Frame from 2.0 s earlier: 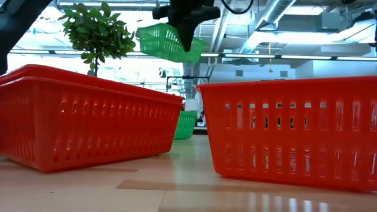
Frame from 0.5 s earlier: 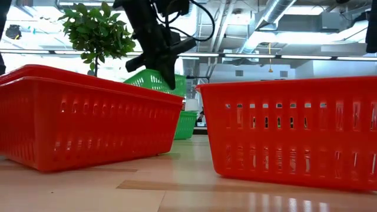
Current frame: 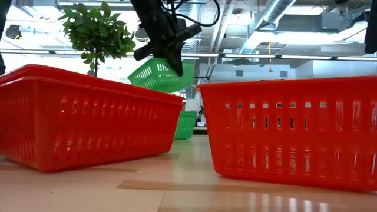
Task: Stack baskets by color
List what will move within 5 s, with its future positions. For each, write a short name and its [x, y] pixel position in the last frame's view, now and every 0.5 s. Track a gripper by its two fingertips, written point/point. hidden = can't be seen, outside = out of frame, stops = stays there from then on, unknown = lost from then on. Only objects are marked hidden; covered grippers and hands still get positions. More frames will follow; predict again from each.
green plastic basket: [162, 75] [161, 77] [163, 87] [163, 97] [164, 109] [166, 120] stops
robot's left gripper: [182, 76]/[182, 76] [180, 79]/[180, 79] [181, 88]/[181, 88] [176, 100]/[176, 100] [175, 106]/[176, 106] [183, 93]/[194, 90] [201, 57]/[212, 48] [211, 33]/[222, 21] [209, 35]/[219, 24] [201, 40]/[210, 30] [196, 43]/[205, 34]
robot's right gripper: [369, 45]/[369, 54] [369, 45]/[370, 54] [369, 44]/[370, 53] [369, 44]/[370, 53] [370, 45]/[370, 54] [370, 45]/[369, 54] outside outside outside [372, 117]/[371, 117] [271, 99]/[274, 103]

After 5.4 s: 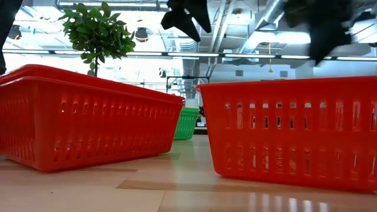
robot's left gripper: [200, 41]/[209, 33] [216, 32]/[226, 21] [214, 34]/[224, 23] [212, 37]/[221, 27] [239, 62]/[250, 54] [252, 100]/[261, 95] [266, 98]/[272, 92] [260, 117]/[265, 116] [260, 119]/[260, 119] [263, 110]/[263, 110] [248, 65]/[248, 65]
robot's right gripper: [310, 59]/[316, 67] outside [352, 119]/[362, 118] [342, 80]/[352, 86] [369, 63]/outside outside outside stops

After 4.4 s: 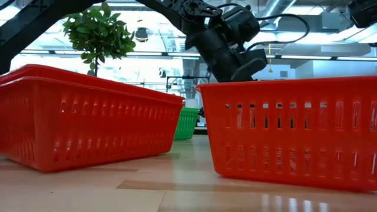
black plastic basket: hidden hidden hidden [159, 12] [95, 20] [55, 23] [25, 35] [13, 54] [6, 76] [2, 92] hidden
robot's left gripper: [259, 117]/[259, 117] [257, 72]/[257, 72] [202, 34]/[202, 34] outside [79, 4]/[79, 4] outside outside outside outside outside outside
robot's right gripper: outside outside outside outside outside outside outside outside stops

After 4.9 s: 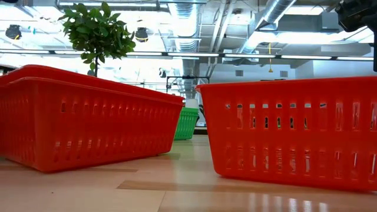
robot's left gripper: outside [4, 45]/[17, 38] [81, 0]/outside [129, 8]/outside outside [222, 22]/outside [234, 40]/[246, 14] [227, 47]/[240, 21] [219, 62]/[232, 40] [216, 68]/[229, 50] [217, 76]/[230, 59]
robot's right gripper: outside outside outside [369, 69]/[374, 77] [358, 70]/[361, 77] [353, 71]/[355, 78] [351, 69]/[351, 76] [355, 68]/[355, 76] [351, 67]/[357, 76] [345, 67]/[354, 78] [343, 77]/[353, 89]

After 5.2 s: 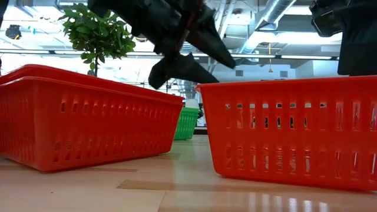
red plastic basket: [296, 132] [296, 132] [296, 132] [296, 132] [294, 131] [284, 130] [240, 117] [251, 99] [229, 52] [192, 1] [141, 0]
robot's left gripper: [219, 84]/[233, 68] [227, 89]/[243, 75] [221, 106]/[237, 94] [216, 111]/[232, 101] [215, 110]/[232, 100] [213, 127]/[230, 118] [219, 125]/[225, 122] [249, 100]/[249, 100] [255, 45]/[255, 45] outside outside
robot's right gripper: [341, 73]/[351, 87] [344, 68]/[354, 84] [350, 68]/[360, 83] [350, 68]/[359, 83] [350, 68]/[359, 83] [350, 68]/[359, 83] [350, 68]/[360, 84] [355, 67]/[364, 83] outside stops

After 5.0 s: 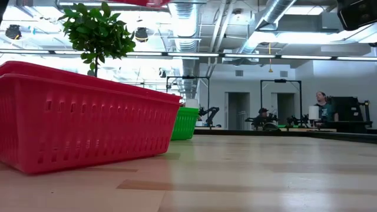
red plastic basket: [141, 0] hidden hidden hidden [88, 1] [71, 7] [66, 13] [71, 13] [73, 18] [71, 39] [91, 50]
robot's left gripper: outside outside outside outside outside [102, 16]/[102, 16] [97, 33]/[97, 33] [105, 32]/[105, 32] [112, 34]/[112, 34] [104, 65]/[104, 65] [132, 82]/[132, 82]
robot's right gripper: outside [373, 70]/outside [372, 71]/outside [372, 72]/outside [372, 72]/outside [365, 77]/[369, 89] [357, 79]/[362, 91] [363, 80]/[367, 92] [359, 81]/[363, 92] stops

